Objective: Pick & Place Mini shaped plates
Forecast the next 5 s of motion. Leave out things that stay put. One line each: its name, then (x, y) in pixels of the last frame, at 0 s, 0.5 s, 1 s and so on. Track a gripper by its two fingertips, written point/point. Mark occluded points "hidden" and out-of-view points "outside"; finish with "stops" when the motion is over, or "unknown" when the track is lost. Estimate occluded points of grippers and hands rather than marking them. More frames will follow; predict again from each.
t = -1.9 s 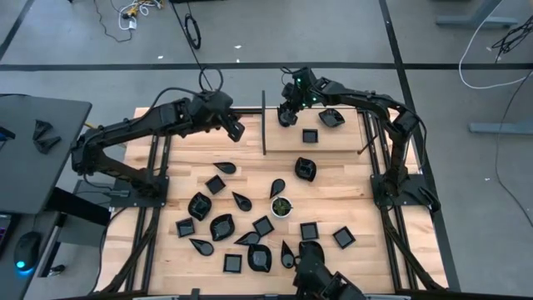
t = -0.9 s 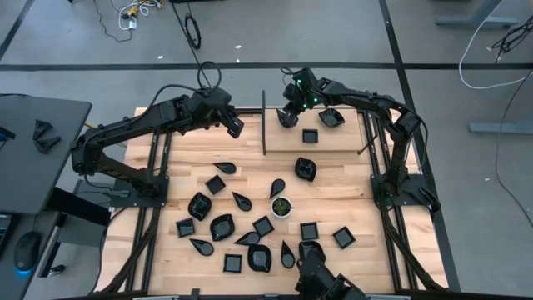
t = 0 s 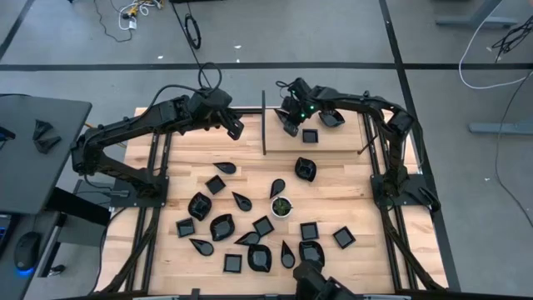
black square dish: (309, 231) (309, 231) (309, 231) (309, 231) (309, 231) (309, 231) (309, 231) (309, 231) (309, 231) (309, 231) (316, 215)
robot's left gripper: (236, 111)/(242, 116) (236, 111)/(241, 115) (236, 111)/(241, 115) (236, 111)/(241, 115) (236, 111)/(241, 115) (233, 113)/(238, 118) (227, 128)/(232, 134) (234, 152)/(238, 159) (239, 162)/(242, 169) (239, 164)/(242, 171) (239, 159)/(242, 167)
robot's right gripper: (284, 125)/(284, 124) (288, 117)/(288, 117) (286, 125)/(287, 125) (282, 126)/(282, 126) (278, 125)/(278, 125) (290, 124)/(290, 124) (310, 172)/(310, 172) (317, 223)/(318, 220) (307, 228)/(306, 221) (307, 225)/(307, 224) (317, 212)/(317, 212)

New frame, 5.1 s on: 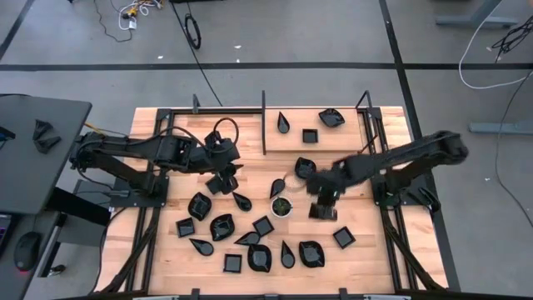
black square dish: (318, 211) (311, 140) (309, 129) (310, 132) stops
robot's left gripper: (241, 158)/(243, 165) (246, 138)/(249, 145) (240, 122)/(245, 127) (236, 113)/(241, 118) (235, 109)/(240, 114) (235, 109)/(240, 114) stops
robot's right gripper: (318, 202)/(318, 202) (312, 135)/(312, 135) (307, 125)/(307, 125) (309, 127)/(309, 127) (309, 129)/(309, 129) (309, 130)/(309, 126) (309, 140)/(309, 137) (314, 151)/(314, 150) (308, 144)/(308, 143) (318, 166)/(318, 166) (305, 182)/(305, 175)

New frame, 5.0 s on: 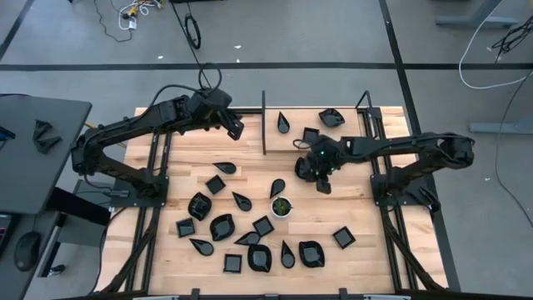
black leaf-shaped dish: (306, 169) (306, 169) (306, 169) (306, 169) (306, 171) (315, 153) (324, 135) (331, 120) stops
robot's right gripper: (305, 182)/(305, 175) (304, 183)/(304, 176) (303, 180)/(304, 174) (305, 179)/(305, 178) (308, 180)/(308, 180) (318, 144)/(318, 144) (335, 124)/(335, 124) (335, 122)/(334, 122) (336, 122)/(335, 118) (311, 125)/(313, 123) (306, 173)/(307, 171)

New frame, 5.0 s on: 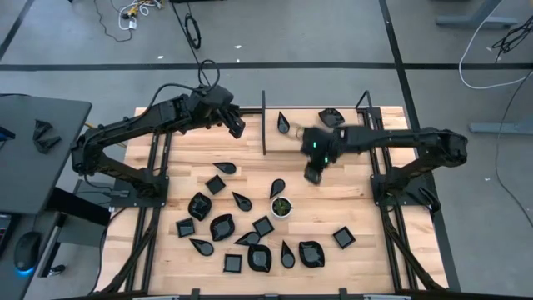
robot's left gripper: (240, 109)/(245, 114) (240, 137)/(244, 143) (243, 168)/(246, 175) (242, 177)/(244, 185) (242, 176)/(245, 184) (241, 158)/(245, 165) (237, 132)/(242, 138) (232, 116)/(237, 122) stops
robot's right gripper: (306, 173)/(307, 171) (328, 222)/(331, 220) (334, 243)/(341, 239) (335, 241)/(339, 238) (337, 239)/(337, 238) (307, 178)/(307, 178) (305, 137)/(305, 136) (311, 140)/(311, 140) stops

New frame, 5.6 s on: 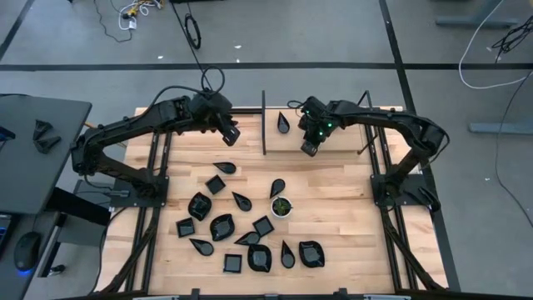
robot's left gripper: (233, 118)/(237, 123) (233, 117)/(238, 122) (236, 114)/(241, 119) (236, 114)/(241, 119) (236, 114)/(241, 119) (236, 113)/(241, 118) (234, 114)/(239, 119) (218, 140)/(223, 145) (218, 171)/(222, 178) (216, 178)/(221, 184) (218, 171)/(224, 176)
robot's right gripper: (306, 144)/(306, 144) (305, 138)/(306, 138) (305, 138)/(305, 138) (311, 133)/(311, 132) (307, 137)/(307, 137) (306, 130)/(306, 130) (288, 135)/(288, 135) (281, 182)/(282, 178) (278, 188)/(278, 182) (273, 190)/(272, 185) (273, 186)/(271, 183)

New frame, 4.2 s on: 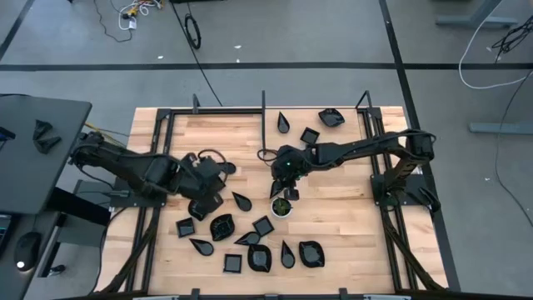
black teardrop dish: (277, 187) (277, 187) (277, 188) (278, 184) (279, 180) (279, 180) (278, 181) (281, 172) (286, 132) (285, 128) (284, 124)
robot's left gripper: (215, 178)/(220, 185) (216, 176)/(222, 181) (218, 168)/(224, 173) (219, 166)/(225, 170) (219, 164)/(225, 168) (219, 162)/(225, 166) (219, 162)/(225, 167) (219, 160)/(225, 166) (219, 157)/(224, 164) (219, 134)/(224, 141) (231, 116)/(236, 121)
robot's right gripper: (274, 186)/(274, 181) (273, 188)/(271, 183) (273, 188)/(270, 185) (275, 186)/(274, 184) (280, 176)/(280, 174) (287, 181)/(288, 176) (283, 177)/(283, 177) (288, 172)/(288, 172) (290, 133)/(290, 133) (289, 124)/(289, 124) (288, 124)/(290, 124)

